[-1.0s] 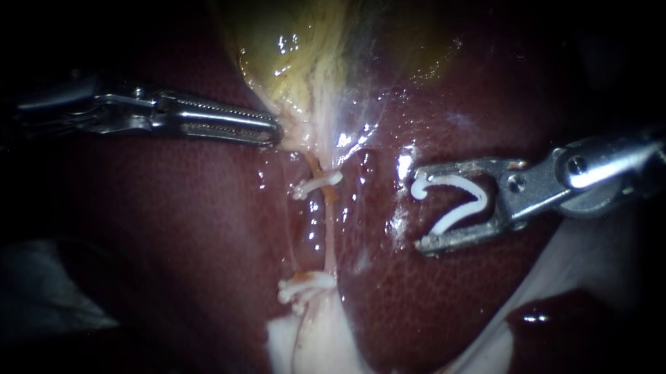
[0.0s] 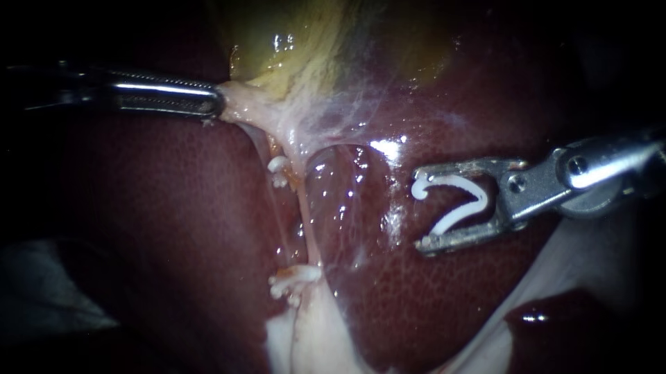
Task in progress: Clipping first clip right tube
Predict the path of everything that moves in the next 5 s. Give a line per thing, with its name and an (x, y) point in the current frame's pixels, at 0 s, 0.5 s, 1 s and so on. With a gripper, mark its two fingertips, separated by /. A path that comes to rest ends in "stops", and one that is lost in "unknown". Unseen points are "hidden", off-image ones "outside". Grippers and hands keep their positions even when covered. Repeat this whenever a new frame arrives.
white surgical clip: (451, 204) (444, 208) (408, 225) (359, 242) (346, 240) (333, 240) (321, 246) (304, 255) (298, 265) (294, 277) (292, 279)
right gripper: (415, 173)/(417, 246) (409, 177)/(411, 251) (374, 197)/(373, 268) (330, 218)/(326, 282) (318, 217)/(314, 277) (305, 218)/(302, 275) (291, 229)/(291, 282) (273, 239)/(269, 295) (265, 248)/(267, 303) (261, 264)/(263, 313) (258, 270)/(259, 311)

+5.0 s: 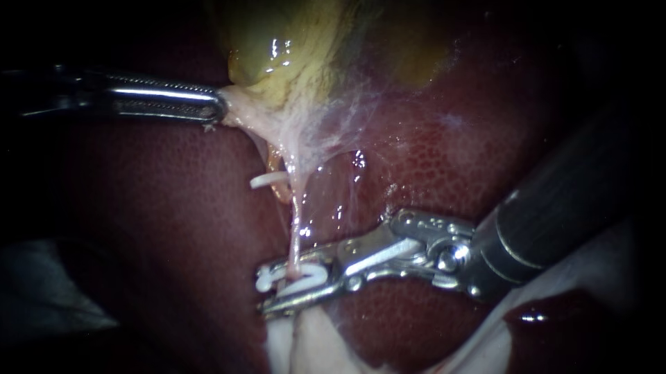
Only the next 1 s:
right gripper: (258, 270)/(259, 311) (258, 282)/(260, 305) (261, 291)/(263, 304)

